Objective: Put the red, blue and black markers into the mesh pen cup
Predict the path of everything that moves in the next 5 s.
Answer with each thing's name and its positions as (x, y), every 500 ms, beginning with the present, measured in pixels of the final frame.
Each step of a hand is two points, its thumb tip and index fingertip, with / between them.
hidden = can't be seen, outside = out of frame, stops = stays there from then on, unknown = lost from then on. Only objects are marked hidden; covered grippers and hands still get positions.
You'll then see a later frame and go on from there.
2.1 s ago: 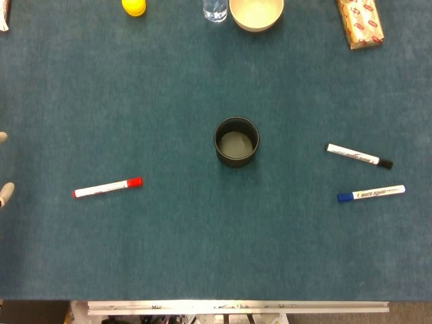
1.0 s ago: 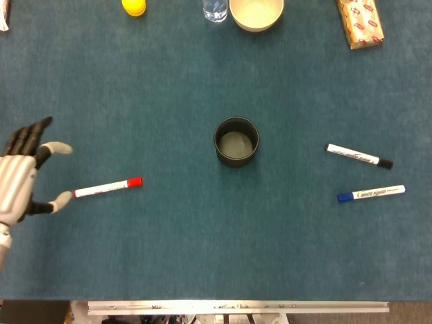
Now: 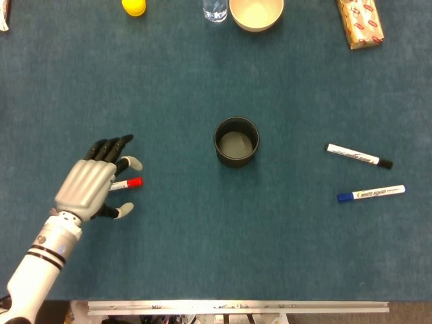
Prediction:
red-capped marker: (107, 188) (107, 188) (107, 188) (107, 188) (107, 187) (107, 186) (108, 185) (110, 182) (122, 173) (148, 152) (196, 141)
left robot hand: (132, 205)/(141, 169) (127, 203)/(134, 173) (123, 201)/(127, 176) (120, 198)/(122, 178) (118, 195)/(119, 179) (116, 191)/(118, 180) (116, 189)/(118, 180) (118, 186)/(120, 177) (129, 178)/(130, 167) (151, 157)/(152, 146) (197, 146)/(199, 134)

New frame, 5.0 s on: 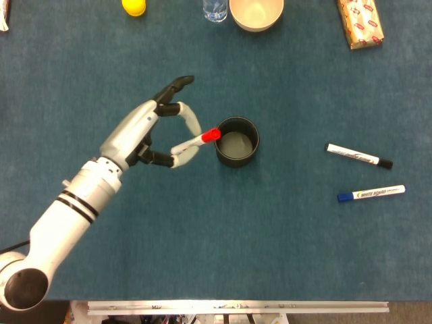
red-capped marker: (196, 141) (221, 124) (233, 119) (241, 120) (244, 120) (239, 120) (240, 132) (244, 139) stops
left robot hand: (197, 146)/(199, 134) (219, 130)/(220, 117) (232, 123)/(232, 110) (241, 124)/(241, 112) (243, 124)/(243, 112) (239, 123)/(240, 109) (237, 126)/(242, 103) (213, 133)/(220, 106) (137, 141)/(142, 117) (63, 150)/(65, 127) (40, 164)/(39, 142)
right robot hand: outside outside outside outside outside outside outside outside outside (404, 180)/(399, 133) (370, 198)/(358, 166)

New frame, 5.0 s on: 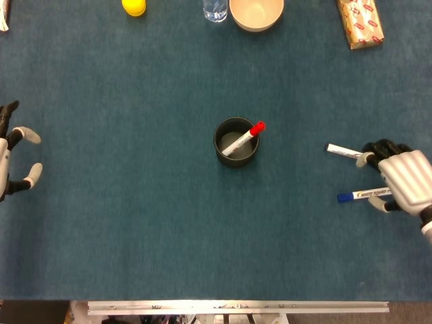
blue-capped marker: (372, 194) (372, 194) (372, 194) (372, 194) (372, 194) (372, 194) (372, 194) (374, 194) (374, 194) (373, 193) (366, 186)
left robot hand: (40, 164)/(39, 142) (37, 166)/(36, 144) (36, 168)/(34, 146) (34, 170)/(33, 148) (34, 171)/(32, 149) stops
right robot hand: (370, 198)/(358, 166) (363, 200)/(354, 181) (361, 201)/(353, 186) (360, 202)/(353, 189) (357, 202)/(350, 190) (356, 198)/(352, 192) (356, 199)/(353, 192) (357, 201)/(354, 193) (358, 202)/(353, 194) (357, 202)/(352, 195) (353, 195)/(348, 187)

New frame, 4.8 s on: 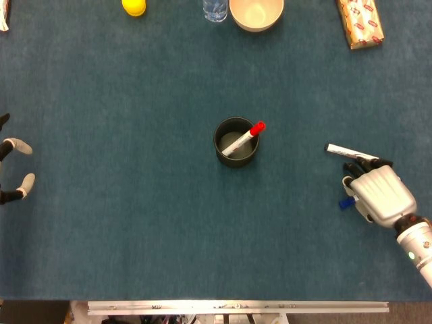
red-capped marker: (244, 139) (244, 139) (244, 139) (244, 139) (244, 139) (244, 139) (241, 137) (240, 133) stops
blue-capped marker: (371, 192) (358, 177) (327, 142) (288, 132) (251, 138) (236, 148) (238, 151) (232, 145) stops
left robot hand: (33, 175)/(31, 153) (33, 173)/(31, 151) (27, 173)/(25, 151) (24, 175)/(22, 153) (22, 176)/(20, 154) (18, 177)/(16, 156) (18, 178)/(16, 157) (19, 178)/(16, 157) (25, 178)/(23, 156) (23, 180)/(21, 159) (22, 182)/(20, 161)
right robot hand: (356, 202)/(352, 195) (347, 184)/(344, 174) (319, 152)/(315, 140) (283, 141)/(279, 130) (248, 148)/(244, 137) (234, 159)/(230, 148) (236, 171)/(234, 155) (257, 161)/(251, 127) (316, 154)/(309, 119) (344, 167)/(342, 148) (343, 161)/(344, 146)

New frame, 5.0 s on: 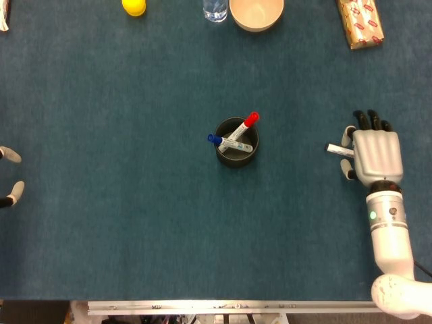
black-capped marker: (358, 156) (358, 156) (358, 156) (358, 157) (355, 151) (329, 128) (283, 124) (245, 133) (231, 145) (227, 146) (225, 146)
right robot hand: (343, 161)/(344, 146) (340, 159)/(341, 146) (338, 158)/(338, 146) (337, 156)/(337, 147) (335, 153)/(335, 144) (313, 130)/(311, 120) (273, 129)/(270, 118) (240, 139)/(236, 127) (228, 153)/(223, 135) (233, 166)/(225, 117) (267, 166)/(259, 101)

